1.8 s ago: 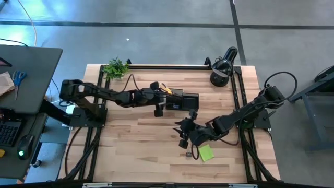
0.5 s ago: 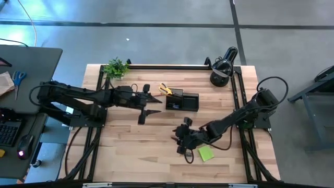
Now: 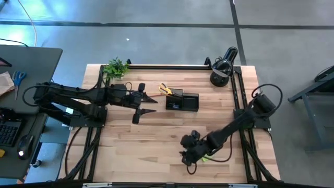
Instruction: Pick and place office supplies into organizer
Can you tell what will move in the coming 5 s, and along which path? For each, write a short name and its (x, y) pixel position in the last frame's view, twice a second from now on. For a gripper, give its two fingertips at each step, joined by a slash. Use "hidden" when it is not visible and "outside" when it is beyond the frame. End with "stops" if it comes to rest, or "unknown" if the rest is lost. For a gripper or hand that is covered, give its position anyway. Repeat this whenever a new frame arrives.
robot's left gripper: (157, 103)/(156, 110) (158, 102)/(157, 110) (158, 102)/(157, 110) (158, 102)/(156, 110) (158, 102)/(156, 110) (158, 102)/(156, 110) (158, 102)/(156, 110) (157, 103)/(156, 110) (157, 103)/(156, 110) (156, 105)/(155, 112) (150, 110)/(149, 117)
robot's right gripper: (180, 153)/(183, 145) (186, 158)/(189, 151) (189, 156)/(191, 150) (186, 156)/(187, 150) (186, 158)/(187, 153) (185, 158)/(186, 154) (178, 147)/(179, 143) (174, 142)/(175, 138) (177, 142)/(175, 138) (179, 140)/(173, 135) (182, 141)/(175, 138)

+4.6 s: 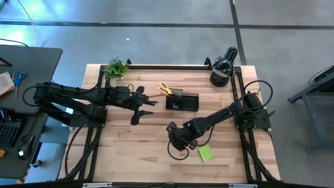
robot's left gripper: (155, 106)/(154, 113) (149, 113)/(148, 120) (149, 116)/(148, 123) (149, 116)/(148, 123) (149, 116)/(148, 123) (147, 115)/(146, 122) (145, 114)/(144, 121) (145, 114)/(144, 121) (144, 115)/(143, 121) (142, 108)/(142, 115) (142, 101)/(142, 107)
robot's right gripper: (179, 141)/(173, 136) (181, 141)/(174, 138) (181, 142)/(174, 140) (180, 142)/(175, 140) (166, 137)/(162, 134) (167, 110)/(166, 106) (171, 107)/(171, 102) (172, 106)/(172, 101) (172, 106)/(173, 99) (171, 119)/(171, 112) (161, 130)/(162, 124)

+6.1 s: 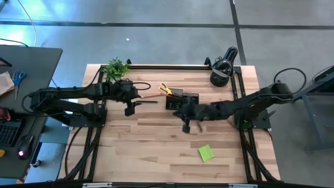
orange pencil: (153, 96) (153, 96) (153, 96) (153, 96) (153, 96) (153, 96) (153, 96) (153, 96) (152, 90) (150, 82) (149, 74)
robot's left gripper: (141, 97)/(141, 103) (145, 98)/(145, 104) (145, 94)/(146, 99) (144, 93)/(144, 99) (139, 93)/(141, 98) (140, 97)/(141, 102) (140, 97)/(142, 102) (141, 98)/(142, 102) (142, 100)/(142, 101) (142, 101)/(143, 102) (145, 105)/(145, 106)
robot's right gripper: (173, 114)/(173, 113) (174, 102)/(174, 100) (174, 107)/(174, 105) stops

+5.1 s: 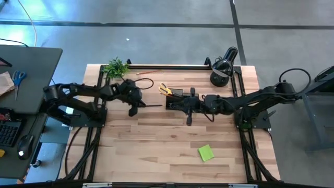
black pen: (150, 106) (154, 112) (156, 117) (156, 116) (156, 116) (156, 116) (158, 110) (171, 93) (174, 88) (169, 88) (168, 90)
robot's left gripper: (145, 106)/(145, 107) (146, 110)/(146, 111) (149, 115)/(149, 116) (149, 115)/(149, 116) (149, 115)/(149, 116) (149, 115)/(149, 116) (146, 104)/(146, 108) (148, 105)/(147, 108) (147, 110)/(147, 113) stops
robot's right gripper: (173, 105)/(173, 104) (160, 114)/(161, 109) (154, 121)/(155, 115) (155, 120)/(155, 116) (155, 117)/(155, 117) (155, 117)/(155, 117) (154, 111)/(155, 111) (172, 93)/(172, 93) (173, 88)/(173, 88) (168, 88)/(169, 87) (166, 91)/(167, 89)

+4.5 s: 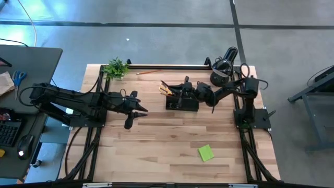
black pen: (169, 88) (168, 90) (169, 93) (169, 93) stops
robot's left gripper: (148, 111)/(147, 114) (148, 112)/(147, 115) (147, 112)/(147, 115) (147, 112)/(147, 115) (151, 105)/(151, 108) (151, 99)/(152, 101) (158, 96)/(158, 98) (160, 93)/(161, 95) (163, 93)/(163, 95) (160, 91)/(161, 94) (155, 90)/(155, 93)
robot's right gripper: (168, 88)/(169, 87) (166, 91)/(167, 89) (166, 92)/(167, 88) (170, 89)/(172, 86) (174, 95)/(175, 92) (170, 102)/(174, 95) (169, 101)/(173, 95) (167, 100)/(172, 94) (165, 98)/(170, 93) (162, 95)/(167, 90) (161, 99)/(167, 93)

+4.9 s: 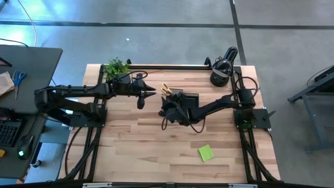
robot's left gripper: (156, 90)/(156, 93) (155, 91)/(155, 94) (152, 94)/(151, 97) (151, 92)/(151, 95) (149, 81)/(150, 83) (149, 76)/(150, 78) (147, 73)/(148, 75) (149, 70)/(152, 74) (148, 71)/(150, 74) (147, 72)/(149, 75) (149, 77)/(149, 78)
robot's right gripper: (162, 97)/(168, 91) (163, 108)/(167, 101) (165, 110)/(168, 102) (179, 105)/(183, 99) (178, 97)/(182, 91) (179, 85)/(184, 79) (180, 81)/(183, 75) (181, 79)/(184, 72) (185, 71)/(188, 65) (188, 69)/(190, 62) (186, 71)/(189, 64)

